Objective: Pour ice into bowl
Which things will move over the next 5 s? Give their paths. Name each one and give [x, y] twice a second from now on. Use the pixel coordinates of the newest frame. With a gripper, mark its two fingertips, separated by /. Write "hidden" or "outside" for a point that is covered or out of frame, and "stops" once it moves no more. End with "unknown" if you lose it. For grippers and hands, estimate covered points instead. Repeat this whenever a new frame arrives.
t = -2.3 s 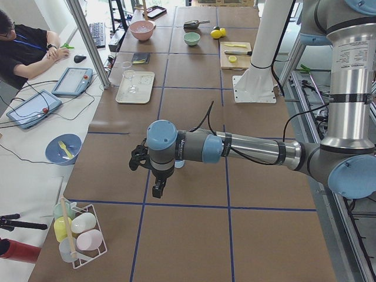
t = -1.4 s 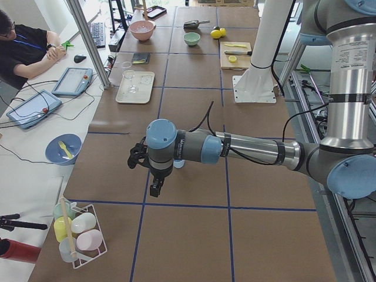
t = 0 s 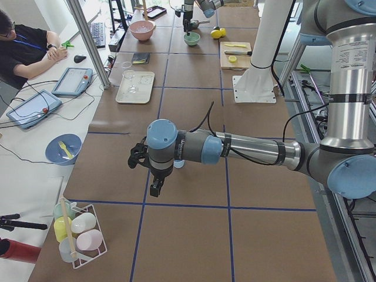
green bowl: [192, 39] [191, 39] [189, 41] [185, 51] [182, 71] [180, 91] [181, 99] [182, 102] stops
robot's left gripper: [157, 193]/[166, 173] [158, 194]/[166, 173] [158, 194]/[166, 173] [158, 194]/[166, 173] [158, 193]/[166, 173] [158, 193]/[166, 173] [158, 194]/[166, 173] [158, 193]/[166, 173] [152, 185]/[162, 166] [137, 175]/[152, 159] [131, 157]/[147, 144]
robot's right gripper: [188, 37]/[185, 33] [188, 38]/[187, 36] [187, 37]/[187, 37] [183, 48]/[183, 48] [180, 64]/[180, 64] [180, 87]/[180, 86] [182, 96]/[182, 96] [178, 93]/[179, 88] [167, 64]/[166, 58] [161, 33]/[159, 27] [171, 12]/[167, 7]

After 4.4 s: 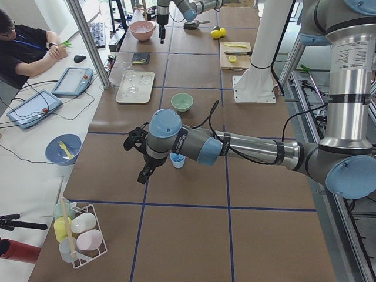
robot's left gripper: [141, 178]/[154, 161] [130, 162]/[147, 149] [138, 144]/[150, 130] [157, 145]/[164, 130] [174, 153]/[177, 138] [184, 160]/[186, 146] [185, 163]/[187, 149] [183, 165]/[185, 151] [178, 169]/[179, 154] [174, 169]/[175, 154] [170, 167]/[171, 153]
robot's right gripper: [161, 38]/[159, 33] [168, 16]/[164, 11] [182, 7]/[178, 3] [187, 6]/[184, 2] stops

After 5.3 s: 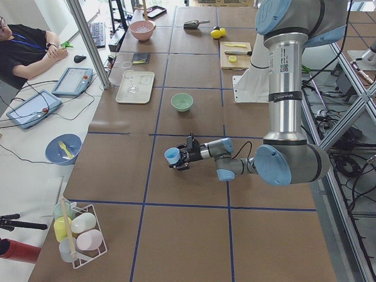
light blue cup: [173, 156] [171, 142] [170, 129] [169, 121] [169, 113] [168, 107] [173, 106] [176, 104] [177, 102] stops
ice cubes: [173, 155] [171, 141] [170, 127] hidden hidden hidden hidden hidden hidden hidden hidden
robot's left gripper: [169, 166]/[170, 153] [167, 157]/[169, 146] [164, 136]/[168, 128] [164, 118]/[170, 112] [162, 113]/[168, 109] [161, 109]/[167, 110] [167, 105]/[172, 109] [170, 101]/[174, 107] [173, 97]/[176, 105] [173, 94]/[175, 103] [173, 93]/[175, 103]

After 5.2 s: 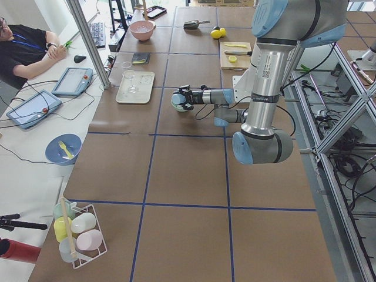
light blue cup: [179, 99] [179, 95] [180, 91] [181, 86] [181, 86] [182, 86] [179, 92] [174, 107] [168, 128] [163, 149] [167, 152]
robot's left gripper: [173, 93]/[175, 104] [173, 93]/[175, 103] [172, 87]/[175, 96] [175, 87]/[180, 89] [178, 86]/[183, 80] [177, 89]/[182, 81] [170, 107]/[174, 99] [162, 133]/[165, 122] [159, 152]/[161, 141] [158, 159]/[159, 148] [162, 163]/[163, 152]

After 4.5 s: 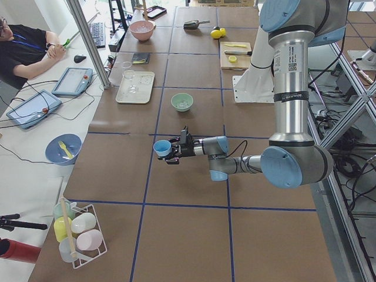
light blue cup: [163, 149] [167, 152] [171, 155] [175, 156] stops
robot's left gripper: [158, 159]/[159, 148] [162, 163]/[163, 152] [168, 163]/[169, 152] [171, 164]/[172, 152] [172, 165]/[173, 150] [172, 158]/[175, 144] [171, 149]/[175, 135] [157, 150]/[165, 139] [137, 168]/[150, 160] [133, 201]/[146, 184] [162, 214]/[168, 192]
robot's right gripper: [189, 4]/outside [189, 4]/outside [189, 3]/outside [189, 3]/outside [189, 3]/outside [189, 3]/outside [189, 3]/outside [188, 3]/outside [188, 2]/outside [186, 1]/outside [183, 8]/[179, 5]

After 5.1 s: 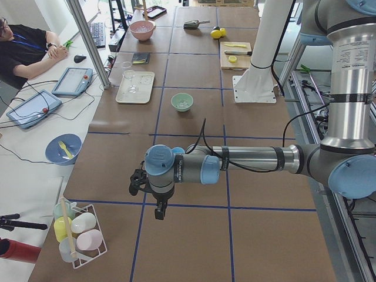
green bowl: [182, 102] [182, 102] [182, 102] [182, 102] [182, 102] [181, 97] [178, 83] [174, 68] [174, 56] [181, 47] [188, 39]
ice cubes: [182, 105] [182, 105] [182, 105] [182, 105] [182, 105] [181, 100] [178, 85] [174, 70] [174, 58] [181, 49] [188, 40]
robot's left gripper: [164, 214]/[169, 192] [164, 207]/[169, 185] [163, 205]/[168, 183] [161, 203]/[167, 181] stops
robot's right gripper: [182, 9]/[179, 6] [177, 26]/[174, 22] [180, 55]/[179, 50] [179, 82]/[179, 76] [178, 96]/[179, 89] [182, 98]/[182, 96] [181, 95]/[181, 95] [173, 76]/[173, 75] [174, 48]/[173, 47] [181, 33]/[181, 33] [186, 34]/[186, 34]

